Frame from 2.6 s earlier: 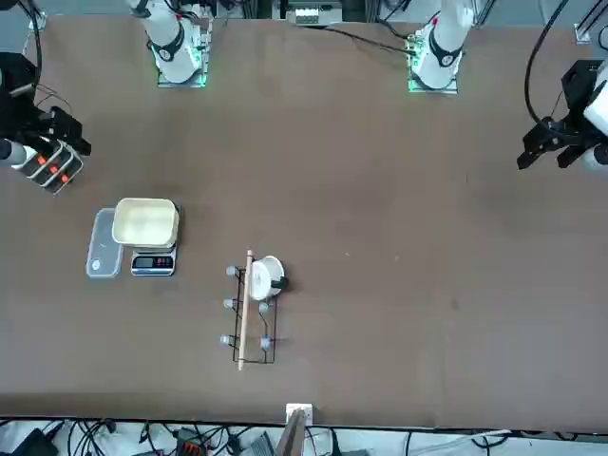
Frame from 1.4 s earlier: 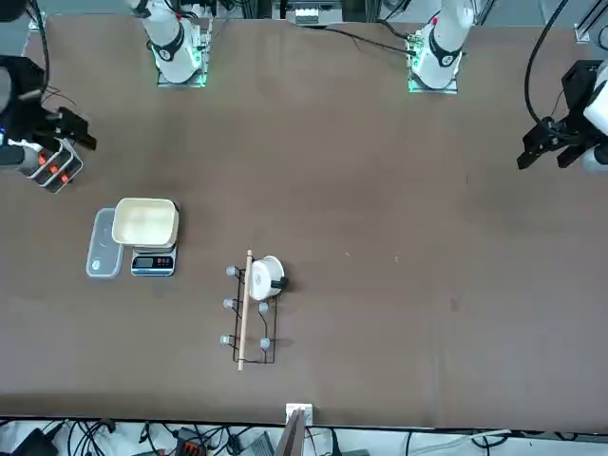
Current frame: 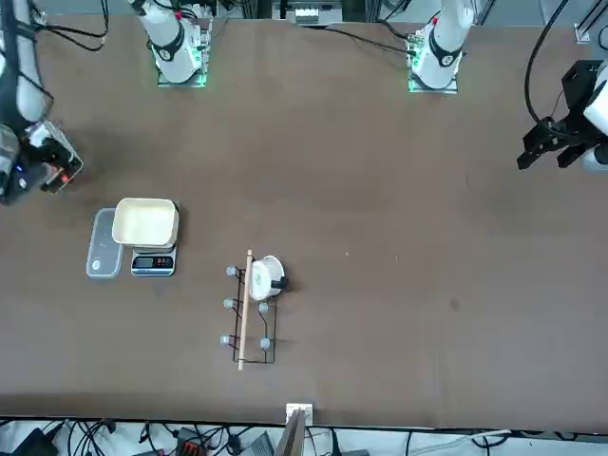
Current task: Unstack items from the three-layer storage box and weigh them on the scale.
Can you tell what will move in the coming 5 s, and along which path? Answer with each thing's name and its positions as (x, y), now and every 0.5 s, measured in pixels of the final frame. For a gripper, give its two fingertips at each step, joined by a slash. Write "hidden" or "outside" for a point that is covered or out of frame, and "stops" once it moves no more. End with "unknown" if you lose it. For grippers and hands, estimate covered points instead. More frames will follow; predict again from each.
left gripper: (69, 158)/(51, 167) (57, 152)/(41, 164) (51, 150)/(36, 163) (49, 152)/(35, 164) (47, 154)/(36, 163) (44, 157)/(39, 161) (44, 157)/(39, 161) (44, 157)/(39, 161) (47, 161)/(43, 165) (59, 174)/(54, 178) (64, 181)/(57, 186)

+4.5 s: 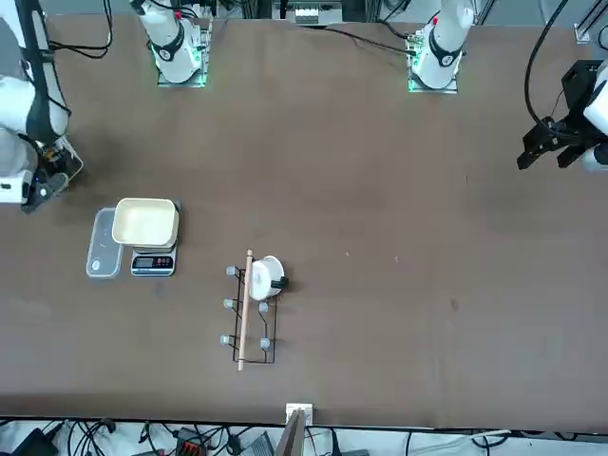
brown fried chicken piece: hidden hidden (57, 172) (57, 172) (57, 172) (57, 172) (57, 172) hidden (55, 175) (51, 176) (82, 186)
brown fried chicken piece: hidden hidden hidden hidden (53, 178) (53, 178) (53, 178) hidden (52, 178) (47, 178) (78, 191)
left gripper: (59, 174)/(54, 178) (64, 181)/(57, 186) (68, 188)/(60, 195) (73, 181)/(51, 191) (56, 164)/(37, 177) (54, 163)/(36, 176) (63, 167)/(44, 180) (63, 171)/(50, 180) (60, 171)/(50, 178) (56, 172)/(47, 178) (87, 184)/(81, 192)

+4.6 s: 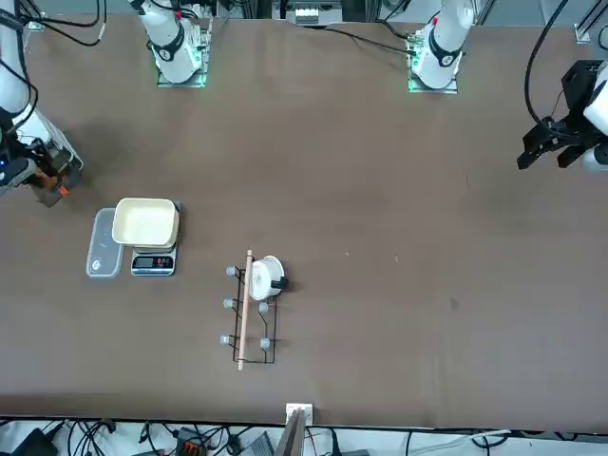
brown fried chicken piece: (49, 177) (93, 189) (124, 204) (140, 219) (145, 225) stops
brown fried chicken piece: (46, 179) (89, 195) (120, 211) (134, 224) (139, 228) stops
left gripper: (55, 172)/(46, 178) (98, 188)/(92, 197) (129, 206)/(126, 214) (141, 216)/(137, 225) (127, 211)/(119, 220) (98, 197)/(81, 202) (72, 184)/(64, 189) (63, 177)/(56, 182) (52, 166)/(45, 171) (47, 160)/(40, 165) (47, 159)/(38, 165)

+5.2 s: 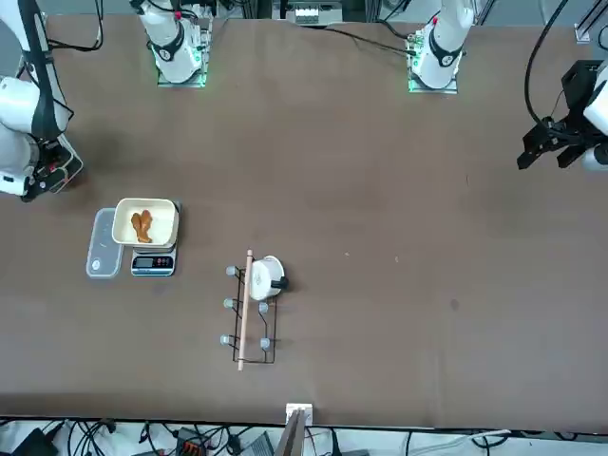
translucent drawer with orange handle: (47, 163) (47, 163) hidden (47, 163) (47, 163) (47, 163) (47, 163) (47, 163) (47, 163) (53, 171) (58, 179)
left gripper: (48, 159)/(38, 166) (67, 165)/(51, 177) (82, 181)/(63, 190) (65, 168)/(50, 179) (59, 164)/(47, 174) (58, 165)/(48, 173) (56, 167)/(51, 171) (56, 167)/(51, 171) (57, 169)/(52, 173) (62, 178)/(57, 182) (67, 186)/(63, 190)

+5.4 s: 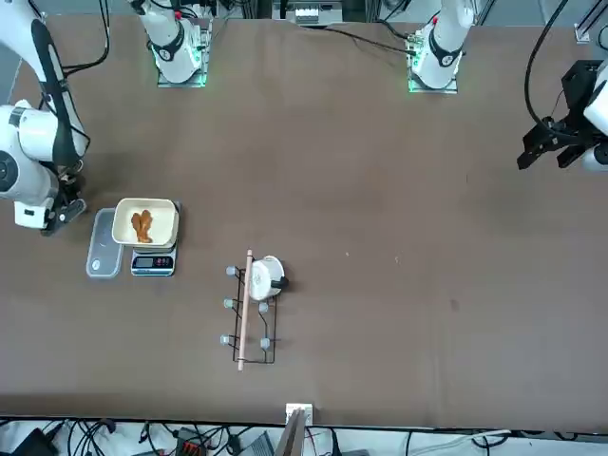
left gripper: (71, 193)/(67, 197) (76, 195)/(67, 201) (76, 186)/(63, 194) (74, 174)/(57, 184) (73, 174)/(56, 184) (74, 177)/(57, 188) (74, 180)/(58, 191) (73, 181)/(59, 191) (72, 182)/(61, 190) (70, 181)/(60, 188) (67, 178)/(57, 186)

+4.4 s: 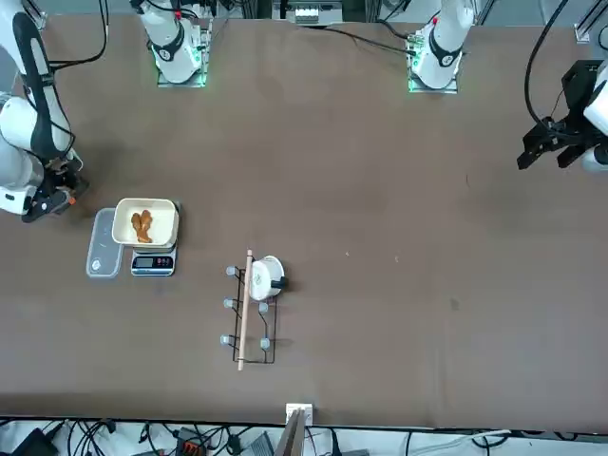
translucent drawer with orange handle: (65, 190) (65, 190) (65, 190) hidden hidden hidden hidden hidden (62, 185) (58, 180) (51, 169)
white dumpling: (66, 186) (62, 184) (65, 184) (91, 193) (116, 209) (128, 226) stops
left gripper: (71, 181)/(61, 189) (68, 179)/(58, 186) (72, 180)/(62, 187) (99, 192)/(89, 199) (125, 207)/(116, 213) (133, 216)/(125, 221) (118, 212)/(111, 217) (100, 202)/(93, 208) (82, 193)/(75, 198) (69, 183)/(62, 189) (61, 174)/(54, 179)

